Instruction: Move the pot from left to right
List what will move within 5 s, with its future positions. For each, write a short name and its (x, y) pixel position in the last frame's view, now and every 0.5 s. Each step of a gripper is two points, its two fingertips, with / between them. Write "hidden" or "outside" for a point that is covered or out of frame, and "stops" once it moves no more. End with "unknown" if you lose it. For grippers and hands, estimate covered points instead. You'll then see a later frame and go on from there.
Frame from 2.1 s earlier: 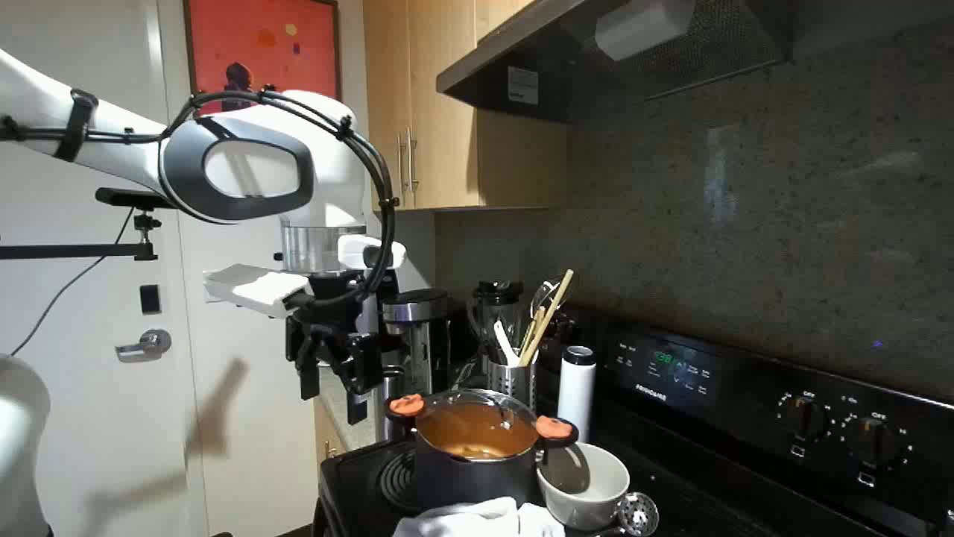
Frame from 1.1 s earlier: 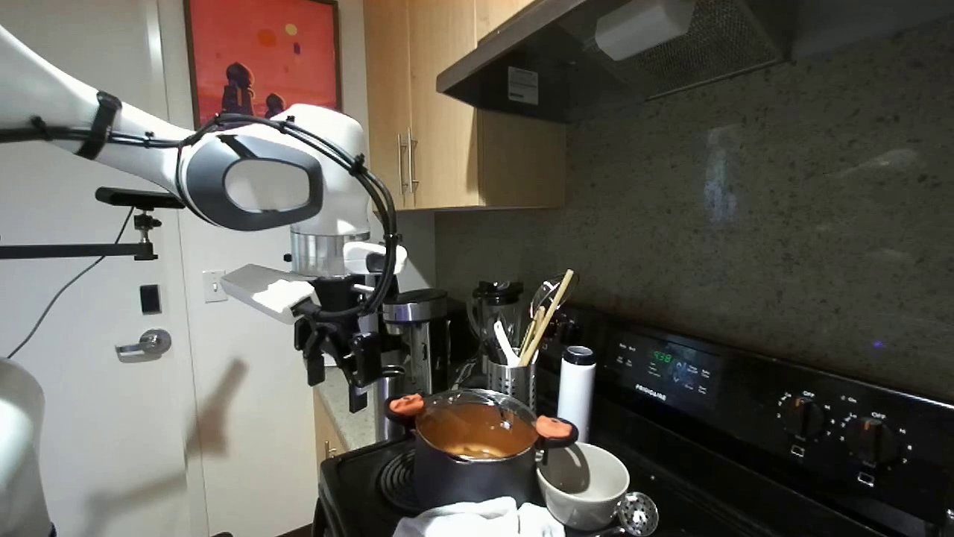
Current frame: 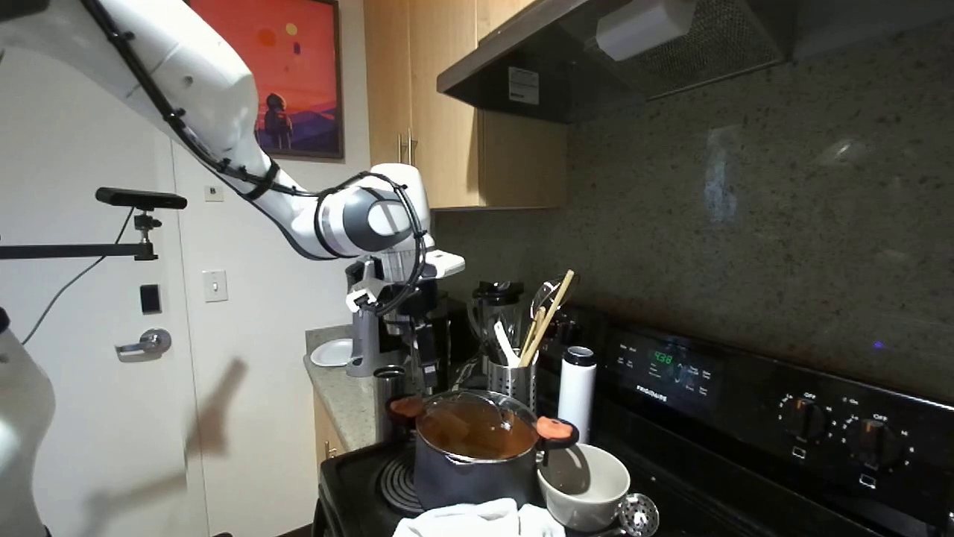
dark pot with glass lid and orange handles: (477, 452) (477, 452) (477, 452) (477, 452) (477, 452) (476, 452) (474, 452) (456, 445) (487, 428) (522, 409) (584, 422)
gripper: (433, 383)/(425, 365) (443, 398)/(448, 378) (460, 404)/(471, 384) (468, 409)/(481, 390) (474, 409)/(480, 401) (476, 408)/(478, 405) (473, 408)/(476, 405) (459, 400)/(462, 397) (470, 368)/(472, 365) (515, 349)/(517, 347) (578, 350)/(580, 348)

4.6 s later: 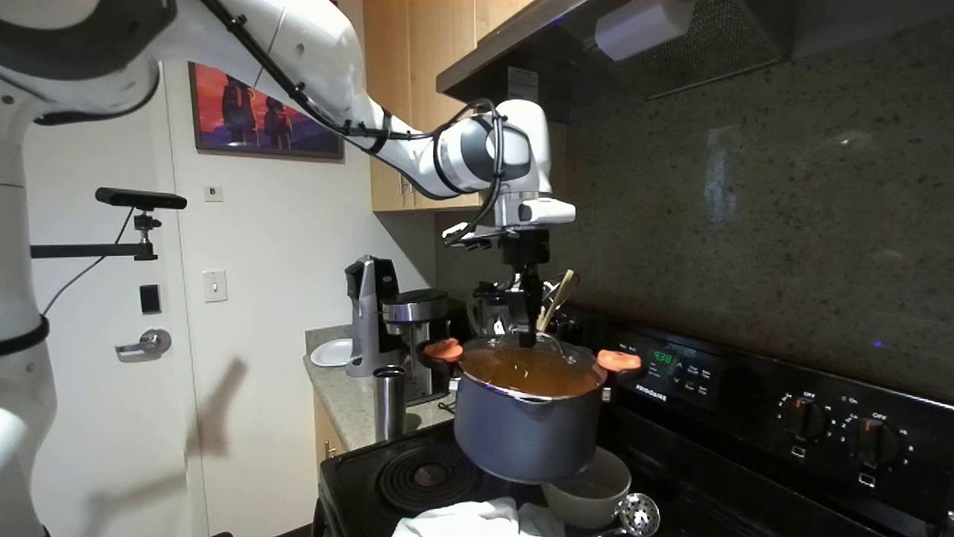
dark pot with glass lid and orange handles: (529, 406) (597, 426) (656, 444) (709, 460) (753, 485) (763, 499) (763, 504) (745, 505) (723, 506) (702, 507) (684, 507)
gripper: (527, 346)/(529, 344) (593, 355)/(594, 352) (660, 371)/(658, 369) (702, 379)/(700, 376) (743, 417)/(740, 413) (749, 436)/(746, 432) (746, 445)/(743, 441) (740, 422)/(737, 418) (723, 428)/(720, 424) (696, 445)/(693, 441) (681, 450)/(678, 445)

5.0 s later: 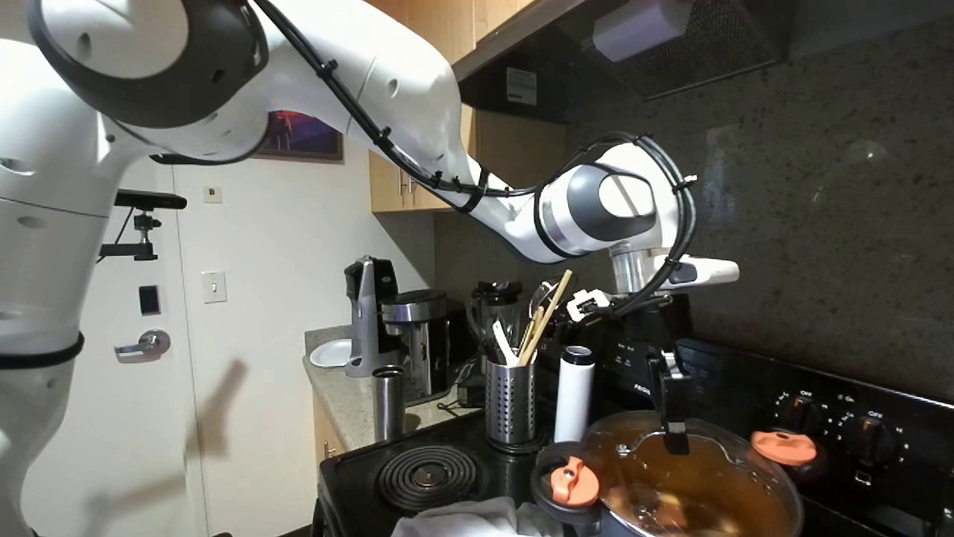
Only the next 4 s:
dark pot with glass lid and orange handles: (684, 507) (676, 507) (679, 514) (683, 521) (693, 528) stops
gripper: (681, 450)/(678, 445) (675, 450)/(671, 447) (673, 459)/(669, 456) (680, 470)/(677, 467) (692, 484)/(688, 480) (698, 490)/(693, 486) (727, 454)/(708, 439) (715, 400)/(688, 385) (652, 345)/(629, 338)

